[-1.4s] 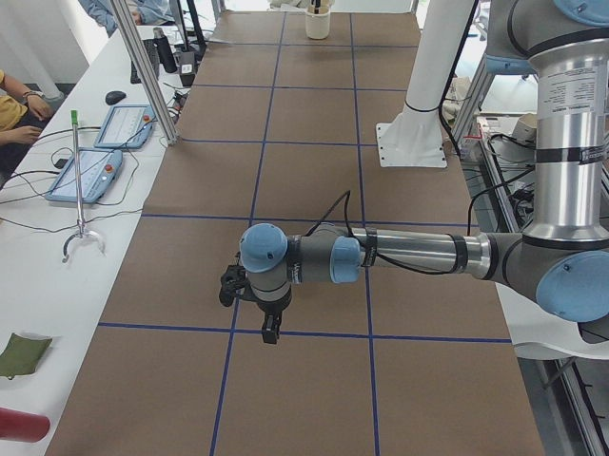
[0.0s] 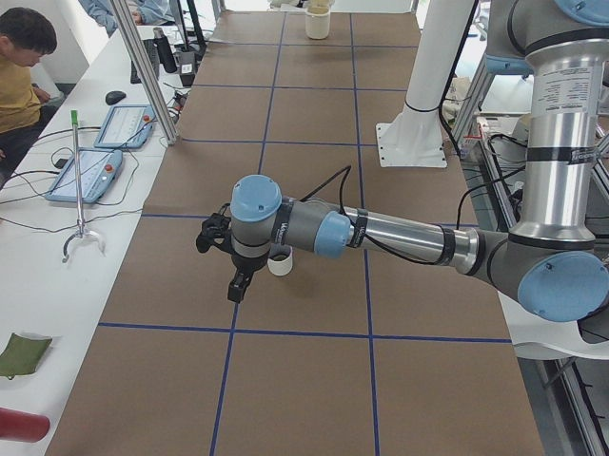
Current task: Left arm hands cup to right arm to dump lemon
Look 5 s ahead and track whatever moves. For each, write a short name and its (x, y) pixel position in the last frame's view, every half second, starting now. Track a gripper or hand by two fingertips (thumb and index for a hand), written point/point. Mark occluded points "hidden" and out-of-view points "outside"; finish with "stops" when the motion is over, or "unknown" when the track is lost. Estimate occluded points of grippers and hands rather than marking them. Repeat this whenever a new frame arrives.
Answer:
white cup: (280, 260) (280, 260) (280, 260) (280, 260) (280, 260) (280, 258) (281, 246) (264, 214) (241, 176) (231, 147) (235, 127)
human hand on the left: (46, 96)/(50, 102) outside outside outside outside (60, 96)/(63, 102) (54, 100)/(52, 107) (59, 94)/(59, 101) (68, 85)/(71, 91) (74, 81)/(78, 86) (75, 80)/(79, 87)
human hand on the right: outside outside outside (29, 142)/(32, 147) (33, 136)/(37, 141) (37, 131)/(41, 136) (36, 128)/(39, 135) (38, 126)/(41, 133) (42, 124)/(45, 131) (48, 117)/(51, 124) (57, 105)/(61, 111)
robot's left gripper: (239, 297)/(255, 266) (228, 282)/(245, 253) (244, 265)/(256, 238) (260, 265)/(266, 240) (266, 273)/(271, 248) (273, 266)/(276, 256) (278, 253)/(278, 252) (260, 229)/(260, 228) (238, 188)/(237, 186) (227, 145)/(226, 143) (234, 124)/(233, 123)
robot's right gripper: (301, 10)/(295, 1) (296, 9)/(290, 0) (291, 16)/(284, 8) (286, 24)/(281, 15) (285, 25)/(281, 17) (286, 26)/(281, 17) (284, 25)/(278, 17) (273, 23)/(265, 14) (266, 33)/(255, 23) (265, 59)/(253, 45) (269, 77)/(259, 60)

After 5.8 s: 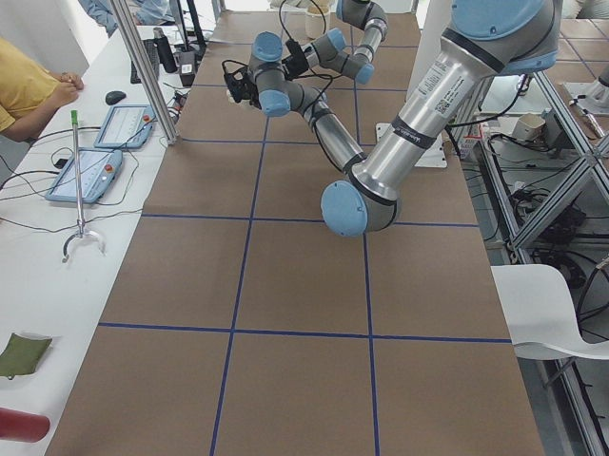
white cup: (244, 95) (248, 92) (252, 89) (256, 88) (261, 86) (264, 86) (268, 86) (267, 83) (259, 75) (255, 65) (263, 44)
human hand on the right: (72, 85)/(78, 91) (72, 85)/(78, 91) (72, 85)/(78, 91) (72, 85)/(78, 91) (72, 85)/(78, 91) (72, 85)/(78, 91) (72, 85)/(78, 91) (72, 85)/(78, 91) (72, 85)/(78, 91) (75, 85)/(81, 91) (90, 87)/(98, 92)
robot's left gripper: (252, 104)/(252, 103) (260, 101)/(260, 100) (267, 95)/(267, 94) (269, 94)/(269, 93) (273, 92)/(273, 91) (275, 89)/(275, 89) (277, 89)/(276, 88) (277, 98)/(270, 79) (257, 117)/(250, 92) (236, 162)/(237, 137) (225, 224)/(235, 198)
robot's right gripper: (268, 97)/(257, 77) (268, 96)/(257, 76) (268, 97)/(258, 76) (270, 97)/(259, 77) (271, 97)/(260, 76) (270, 97)/(260, 76) (271, 98)/(261, 78) (274, 100)/(265, 82) (270, 95)/(262, 78) (252, 85)/(246, 70) (251, 61)/(247, 50)

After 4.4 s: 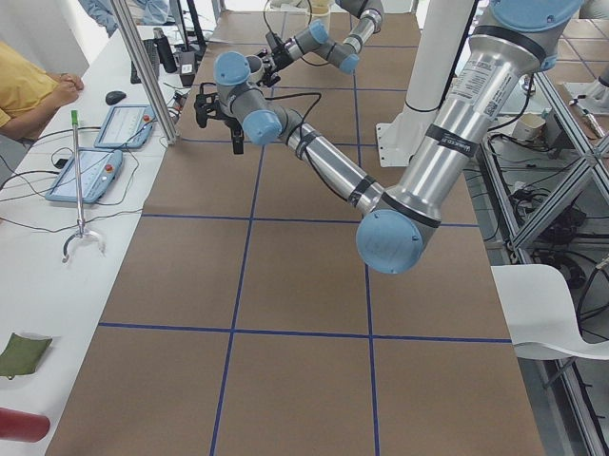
white cup: (253, 68) (261, 47) (270, 26) (279, 8) (292, 4) (304, 2) (312, 3) (313, 4) stops
human hand on the right: (72, 85)/(78, 91) (87, 87)/(95, 92) (102, 89)/(112, 93) (114, 90)/(127, 94) stops
robot's left gripper: (239, 153)/(238, 127) (226, 213)/(235, 186) (219, 276)/(234, 247) (222, 307)/(238, 276) stops
robot's right gripper: (255, 87)/(249, 72) (249, 66)/(245, 55) (266, 37)/(263, 28) (289, 22)/(286, 15) (304, 15)/(301, 10) (313, 13)/(311, 10) (320, 13)/(319, 14) (319, 10)/(320, 16) (318, 4)/(321, 13) outside/(322, 8) outside/(322, 7)

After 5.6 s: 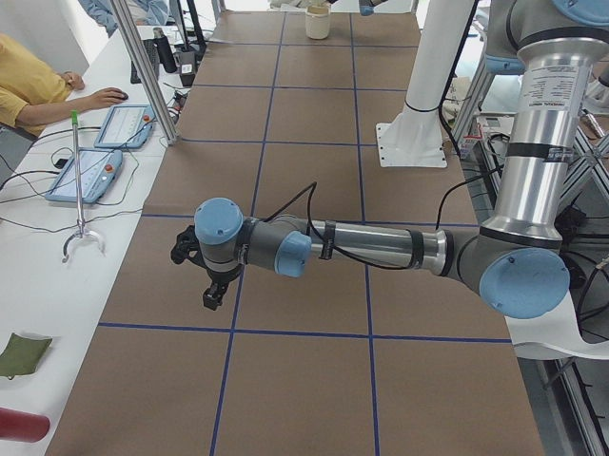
robot's right gripper: outside/(321, 4) outside/(319, 1) outside outside outside outside outside outside outside outside outside

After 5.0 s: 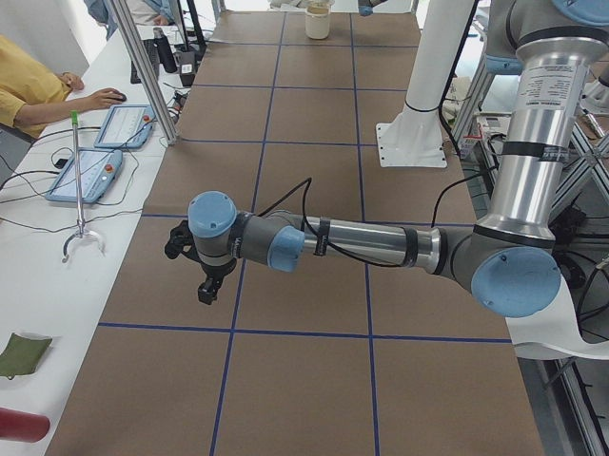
white cup: (318, 2) hidden hidden hidden (252, 19) (248, 47) (243, 71) (239, 86) (242, 90) (246, 94) (250, 97)
robot's left gripper: (213, 297)/(230, 266) (212, 294)/(229, 263) (206, 265)/(221, 234) (195, 223)/(209, 194) (202, 191)/(210, 163) (220, 161)/(222, 134) (232, 132)/(229, 106) (244, 116)/(239, 93) (248, 112)/(243, 92) (249, 107)/(247, 95) (255, 106)/(253, 96)
robot's right gripper: outside outside outside (267, 3)/outside (258, 34)/(249, 26) (250, 68)/(243, 57) (245, 90)/(240, 76) (246, 104)/(242, 87) (253, 111)/(249, 94) stops

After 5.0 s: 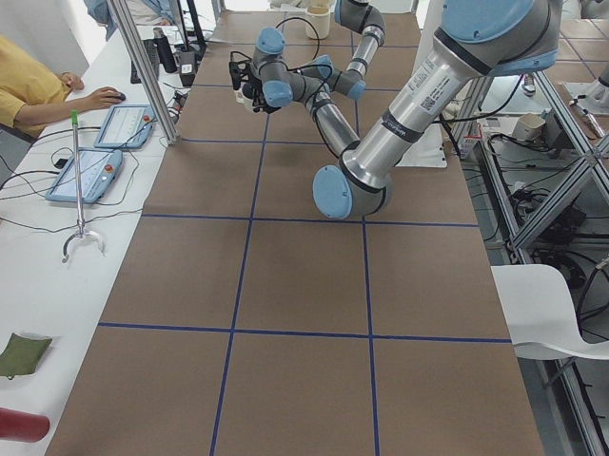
white cup: (250, 97) (250, 97) (250, 97) (251, 97) (251, 97) (249, 99) (247, 100) (241, 113) (241, 135) (248, 167) (265, 214)
robot's left gripper: (255, 106)/(253, 96) (258, 105)/(257, 97) (259, 104)/(258, 99) (259, 102)/(259, 101) (259, 103)/(259, 102) (259, 102)/(258, 101) (253, 104)/(253, 103) (244, 115)/(244, 114) (241, 134)/(241, 133) (249, 170)/(249, 169) (264, 217)/(264, 216)
robot's right gripper: (254, 112)/(250, 95) (254, 111)/(249, 94) (255, 112)/(250, 94) (256, 111)/(251, 91) (259, 109)/(254, 90) (270, 113)/(265, 93) (283, 99)/(276, 81) (265, 88)/(259, 71) (247, 68)/(243, 54) (246, 37)/(246, 27) (252, 7)/outside

